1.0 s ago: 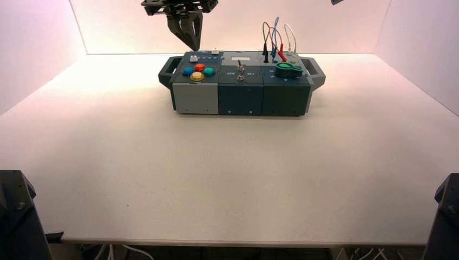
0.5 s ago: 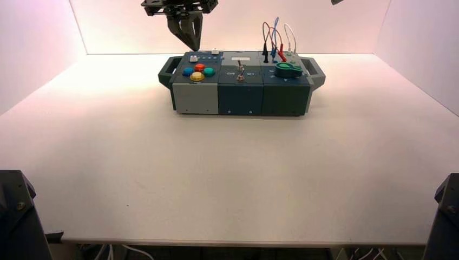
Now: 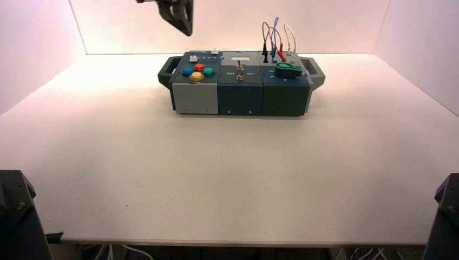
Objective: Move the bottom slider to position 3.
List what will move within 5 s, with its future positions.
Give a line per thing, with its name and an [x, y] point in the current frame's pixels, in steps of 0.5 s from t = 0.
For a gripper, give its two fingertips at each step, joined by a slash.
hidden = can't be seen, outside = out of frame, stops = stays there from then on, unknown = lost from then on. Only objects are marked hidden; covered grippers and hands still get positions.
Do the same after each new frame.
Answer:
white slider knob: [194, 58] [194, 58] [194, 58] [194, 58] [194, 58] [194, 58] [198, 58] [202, 58] stops
robot's left gripper: [193, 26]/[194, 26] [185, 24]/[185, 24] [186, 30]/[186, 30] [190, 35]/[190, 35] [188, 44]/[188, 44] [190, 49]/[190, 49] [199, 51]/[199, 51] [202, 51]/[202, 51] [203, 51]/[203, 51] [204, 46]/[204, 46] [199, 34]/[199, 34]

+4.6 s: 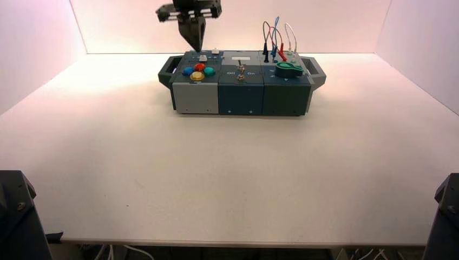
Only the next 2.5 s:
robot's left gripper: [203, 40]/[203, 40] [198, 37]/[198, 37] [203, 50]/[203, 50] [202, 43]/[202, 43] [198, 27]/[198, 27] [192, 27]/[192, 27]

